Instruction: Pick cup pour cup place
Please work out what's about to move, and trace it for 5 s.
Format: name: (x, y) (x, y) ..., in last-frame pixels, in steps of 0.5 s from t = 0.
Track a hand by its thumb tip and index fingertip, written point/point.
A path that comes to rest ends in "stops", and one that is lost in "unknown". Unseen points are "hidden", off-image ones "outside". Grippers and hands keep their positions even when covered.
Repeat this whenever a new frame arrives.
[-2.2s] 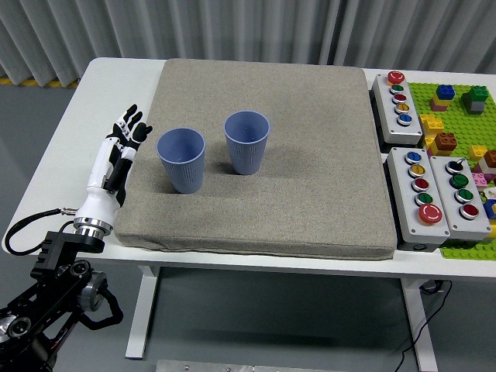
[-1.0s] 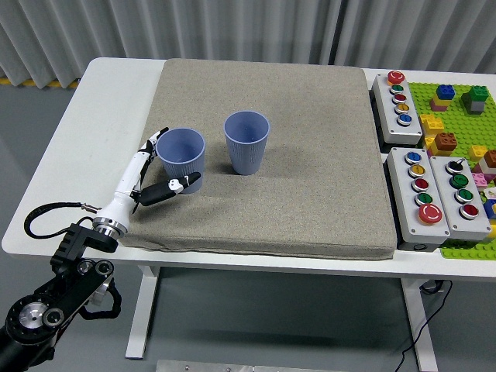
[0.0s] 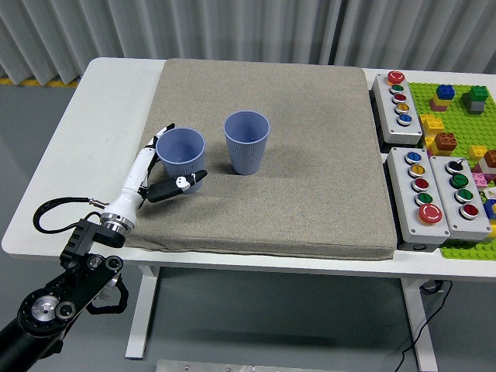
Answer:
blue ribbed plastic cup: (182, 160) (182, 160) (184, 160) (184, 160) (184, 162) (184, 158) (181, 146) (196, 121) (206, 103) (210, 100) (213, 100)
white and black robot hand: (206, 173)/(174, 125) (207, 173)/(174, 125) (212, 171)/(179, 123) (211, 169)/(182, 129) (212, 170)/(184, 139) (212, 165)/(184, 134) (210, 154)/(183, 119) (222, 139)/(201, 96) (229, 130)/(215, 85) (229, 130)/(223, 83) (228, 132)/(229, 82)

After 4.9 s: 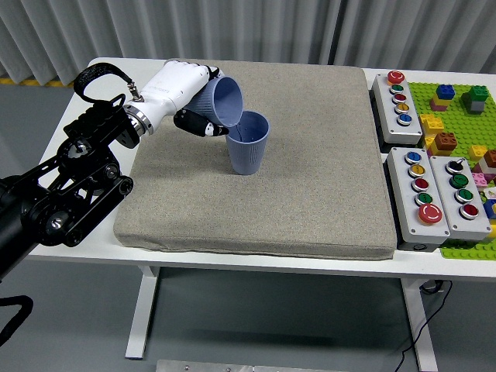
blue ribbed plastic cup: (212, 101) (216, 99) (220, 101) (220, 101) (221, 99) (221, 97) (221, 95) (222, 93) (222, 92) (224, 91) (224, 84)
white and black robot hand: (228, 132)/(228, 82) (231, 131)/(234, 81) (232, 133)/(237, 84) (232, 133)/(237, 83) (232, 131)/(239, 81) (232, 129)/(239, 79) (230, 126)/(239, 76) (230, 125)/(240, 75) (229, 124)/(240, 74) (230, 123)/(242, 72) (232, 115)/(241, 62)

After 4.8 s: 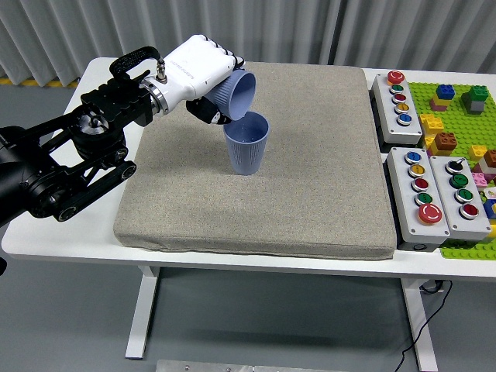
blue ribbed plastic cup: (226, 89) (220, 76) (190, 46) (172, 88) (175, 129) (174, 148) (179, 157) (184, 158) (183, 161) stops
white and black robot hand: (231, 121)/(244, 70) (235, 107)/(236, 51) (219, 71)/(192, 19) (201, 100)/(168, 63) (203, 134)/(170, 106) (203, 151)/(170, 126) (208, 159)/(175, 134) (212, 160)/(181, 135) (212, 164)/(180, 138) (212, 162)/(184, 132) (210, 162)/(184, 128)

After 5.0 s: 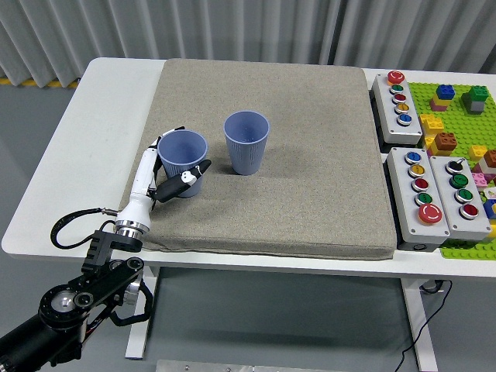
white and black robot hand: (210, 162)/(184, 128) (201, 167)/(176, 132) (212, 173)/(184, 139) (205, 170)/(174, 130) (197, 170)/(164, 128) (175, 144)/(143, 109) (91, 105)/(103, 105) (84, 105)/(105, 107) (86, 104)/(105, 105) (97, 106)/(114, 106) (102, 102)/(117, 101)

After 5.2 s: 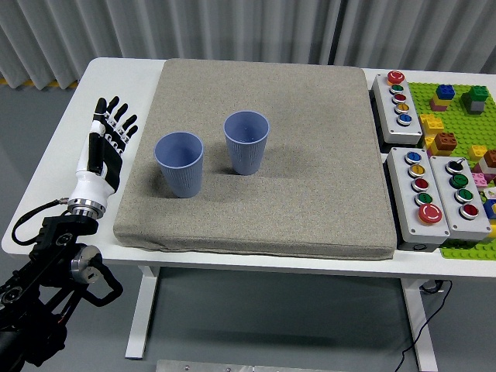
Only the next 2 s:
white and black robot hand: (102, 99)/(117, 98) (96, 95)/(111, 92) (94, 87)/(109, 84) (91, 85)/(105, 81) (89, 84)/(103, 80)

